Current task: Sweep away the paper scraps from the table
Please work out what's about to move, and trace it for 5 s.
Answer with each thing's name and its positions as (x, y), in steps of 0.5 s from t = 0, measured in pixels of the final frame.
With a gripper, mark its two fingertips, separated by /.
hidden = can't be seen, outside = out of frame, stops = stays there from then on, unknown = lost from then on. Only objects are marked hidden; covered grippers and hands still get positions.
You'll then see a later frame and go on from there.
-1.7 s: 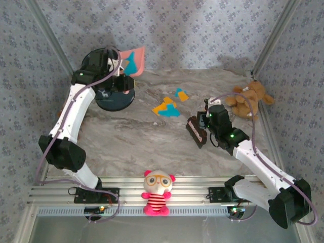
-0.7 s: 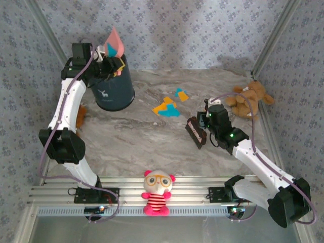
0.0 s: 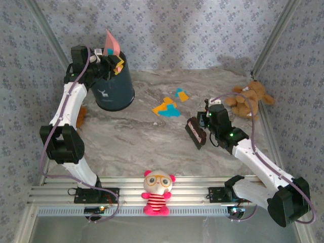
pink dustpan: (113, 48) (112, 47) (112, 46) (109, 44) (109, 44) (111, 49) (114, 60) (129, 81) (141, 106) (145, 122) (144, 130)
brown hand brush: (198, 131) (198, 131) (198, 131) (198, 131) (198, 131) (198, 131) (197, 131) (196, 129) (195, 117) (198, 106) (203, 96)
robot's left gripper: (122, 65)/(122, 62) (123, 62)/(123, 58) (123, 58)/(122, 54) (122, 56)/(119, 52) (122, 57)/(120, 53) (121, 67)/(122, 63) (120, 81)/(123, 79) (123, 102)/(127, 103) (129, 123)/(132, 125) (127, 133)/(130, 136) (128, 139)/(130, 141)
robot's right gripper: (200, 113)/(204, 113) (200, 113)/(205, 113) (200, 113)/(205, 113) (200, 113)/(204, 114) (200, 113)/(204, 114) (200, 113)/(204, 114) (200, 113)/(204, 114) (201, 111)/(205, 111) (199, 102)/(203, 103) (201, 84)/(205, 84) (196, 73)/(201, 73)

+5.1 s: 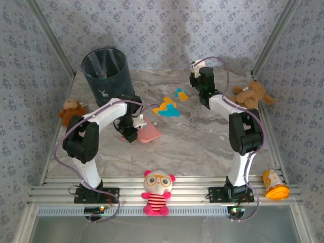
pink dustpan: (144, 132) (144, 131) (146, 129) (148, 127) (149, 127) (152, 126) (157, 128) (159, 130) (160, 131) stops
brown hand brush: (205, 94) (194, 93) (184, 97) (173, 100) (170, 105) (170, 111) (175, 115) (186, 120) (193, 123) (187, 123) (182, 121)
large blue paper scrap: (170, 111) (170, 111) (166, 116) (163, 121) (160, 126) (162, 131) (166, 133) (168, 135) (170, 136) (170, 134) (166, 133)
large orange paper scrap: (164, 106) (164, 106) (162, 110) (159, 114) (156, 118) (156, 127) (160, 130) (163, 131) (165, 132) (165, 131) (163, 130)
small blue paper scrap: (180, 93) (180, 93) (173, 100) (166, 108) (159, 114) (158, 121) (161, 124) (164, 124) (166, 125) (165, 124) (163, 124)
small orange paper scrap: (183, 96) (183, 96) (177, 103) (172, 110) (166, 115) (165, 123) (164, 121) (166, 122) stops
robot's left gripper: (128, 139)/(130, 142) (128, 139)/(131, 141) (129, 137)/(131, 139) (130, 135)/(133, 137) (133, 134)/(135, 137) (136, 133)/(139, 136) (140, 135)/(142, 138) (142, 138)/(144, 141) stops
robot's right gripper: (195, 71)/(199, 71) (181, 75)/(185, 73) (170, 82)/(174, 80) (164, 91)/(167, 88) (162, 98)/(165, 95) (163, 101)/(167, 98) (170, 101)/(174, 100) (187, 99)/(191, 99) (189, 108)/(193, 108) (184, 106)/(188, 106) (180, 105)/(184, 106)

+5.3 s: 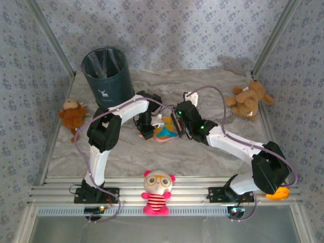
pink dustpan: (161, 130) (162, 130) (162, 129) (162, 129) (162, 129) (162, 129) (162, 129) (163, 129) (164, 122) (168, 110) (165, 93)
brown hand brush: (182, 121) (185, 113) (183, 114) (181, 115) (181, 114) (182, 118) (177, 118) (181, 118) (193, 117) (200, 119) (198, 120)
large blue paper scrap: (166, 133) (167, 133) (167, 133) (167, 133) (167, 133) (167, 133) (166, 132) (166, 131) (168, 124) (170, 111) (168, 93)
large orange paper scrap: (163, 130) (163, 130) (162, 130) (162, 130) (161, 131) (161, 131) (161, 131) (161, 131) (163, 125) (165, 113) (162, 95)
small blue paper scrap: (163, 124) (165, 124) (164, 124) (163, 124) (163, 124) (163, 124) (163, 124) (162, 123) (164, 114) (164, 100) (159, 85)
small orange paper scrap: (167, 121) (168, 120) (167, 122) (167, 124) (168, 126) (168, 126) (166, 125) (163, 125) (164, 118) (165, 104) (163, 87)
robot's left gripper: (144, 137)/(146, 140) (145, 137)/(147, 140) (145, 137)/(147, 139) (145, 137)/(147, 139) (145, 137)/(147, 139) (145, 136)/(147, 139) (145, 136)/(147, 139) (146, 136)/(148, 139) (148, 131)/(151, 133) (152, 122)/(154, 124) (152, 108)/(155, 110)
robot's right gripper: (181, 104)/(185, 105) (184, 98)/(189, 98) (177, 98)/(181, 98) (174, 99)/(177, 99) (181, 99)/(185, 98) (180, 101)/(184, 101) (175, 102)/(179, 101) (183, 101)/(187, 101) (196, 101)/(200, 101) (203, 103)/(207, 104) (201, 104)/(205, 104)

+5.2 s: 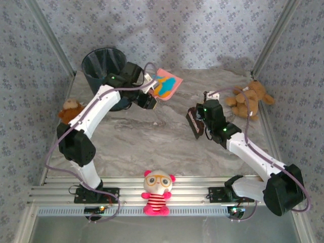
pink dustpan: (164, 87) (150, 65) (126, 54) (119, 49) (113, 45) (112, 45) (113, 46) (112, 44) (107, 37) (110, 42) (111, 45)
large blue paper scrap: (167, 86) (154, 63) (129, 50) hidden hidden hidden hidden hidden hidden hidden hidden
large orange paper scrap: (161, 88) (148, 68) (124, 57) (116, 56) (109, 55) hidden hidden hidden (101, 75) hidden hidden
small blue paper scrap: (157, 79) (145, 60) hidden hidden hidden hidden hidden hidden hidden hidden hidden
small orange paper scrap: (162, 80) (149, 60) (123, 51) (112, 62) (102, 74) hidden hidden hidden hidden hidden hidden
robot's left gripper: (151, 104)/(154, 106) (144, 87)/(147, 88) (129, 76)/(132, 75) (120, 69)/(123, 66) (119, 64)/(120, 61) (120, 63)/(121, 59) (122, 64)/(122, 60) (123, 59)/(121, 55) (120, 51)/(117, 47) (121, 55)/(119, 51) (121, 62)/(120, 58)

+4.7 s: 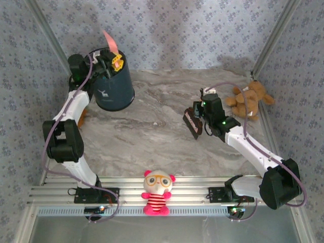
pink dustpan: (112, 46) (111, 44) (120, 49) (129, 55) (145, 72) (159, 91) (164, 104) (165, 109) (166, 115) (166, 117) (166, 118)
robot's left gripper: (122, 60)/(121, 56) (120, 64)/(120, 60) (118, 69)/(120, 66) (128, 78)/(132, 77) (133, 90)/(138, 91) (143, 104)/(147, 107) (148, 115)/(152, 117) (153, 122)/(156, 124) (154, 127)/(157, 129) (153, 130)/(156, 132) (152, 130)/(156, 132)
robot's right gripper: (196, 103)/(201, 103) (196, 103)/(200, 103) (196, 103)/(200, 103) (195, 104)/(199, 104) (196, 104)/(200, 104) (199, 103)/(203, 104) (202, 104)/(206, 104) stops

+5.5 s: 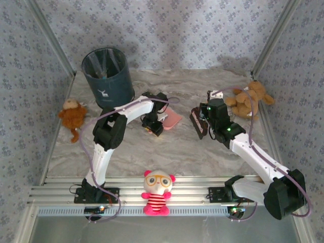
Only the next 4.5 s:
brown hand brush: (201, 120) (198, 116) (195, 111) (185, 112) (178, 111) (173, 112) (172, 114) stops
robot's left gripper: (149, 131)/(156, 135) (148, 123)/(155, 127) (133, 117)/(141, 122) (121, 118)/(131, 120) (120, 117)/(130, 119) (119, 117)/(129, 120) stops
robot's right gripper: (203, 104)/(208, 104) (202, 103)/(207, 103) (189, 99)/(193, 97) (174, 98)/(177, 96) (166, 99)/(169, 97) (162, 107)/(165, 104) (160, 112)/(163, 109) (158, 120)/(164, 114) (158, 126)/(165, 119) (158, 130)/(167, 121)

